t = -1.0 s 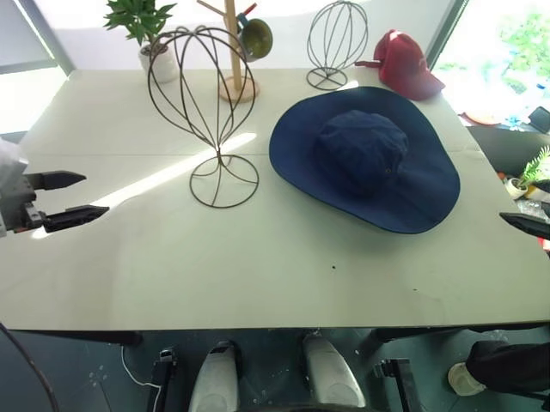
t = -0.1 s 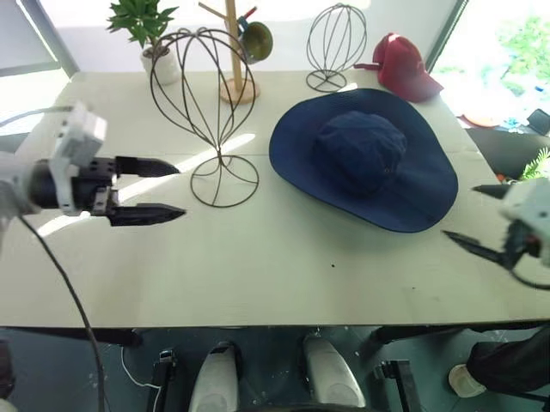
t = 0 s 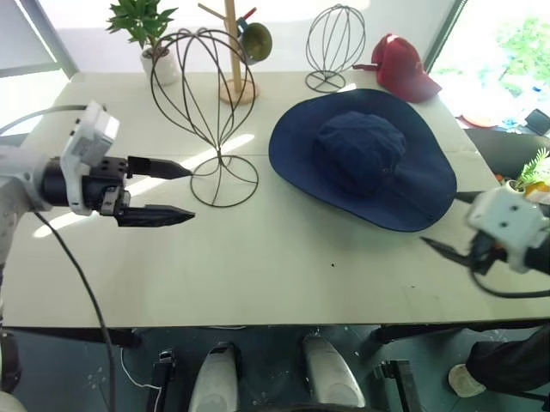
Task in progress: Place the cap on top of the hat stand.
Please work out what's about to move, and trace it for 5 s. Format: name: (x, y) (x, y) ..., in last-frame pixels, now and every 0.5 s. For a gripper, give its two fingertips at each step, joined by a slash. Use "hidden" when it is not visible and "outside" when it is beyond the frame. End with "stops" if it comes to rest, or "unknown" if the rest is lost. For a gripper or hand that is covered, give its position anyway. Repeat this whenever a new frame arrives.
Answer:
navy wide-brimmed hat: (364, 158) (364, 158) (367, 159) (385, 143) (352, 68) (301, 34) (242, 9) (175, 47) (178, 86) (179, 102) (177, 104)
left gripper: (192, 173)/(196, 215) (214, 184)/(212, 226) (213, 181)/(214, 224) (198, 162)/(205, 204) (123, 118)/(145, 153) (61, 107)/(93, 140) (53, 102)/(85, 133) (39, 100)/(72, 130) (18, 103)/(46, 135) (2, 111)/(17, 145) (0, 109)/(28, 144)
right gripper: (449, 196)/(419, 237) (390, 200)/(365, 228) (372, 185)/(355, 204) (377, 155)/(372, 162) (355, 27)/(353, 34) (304, 5)/(302, 12) (248, 6)/(247, 13) (255, 65)/(257, 72) (268, 98)/(270, 104) (264, 115)/(266, 120) (269, 99)/(280, 129)

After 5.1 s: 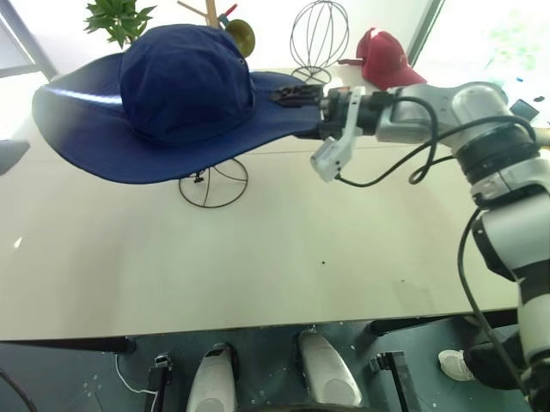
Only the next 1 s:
left gripper: (0, 108)/(30, 143) (19, 105)/(46, 137) (17, 111)/(47, 145)
right gripper: (270, 96)/(282, 130) (295, 100)/(306, 135) (398, 105)/(388, 161)

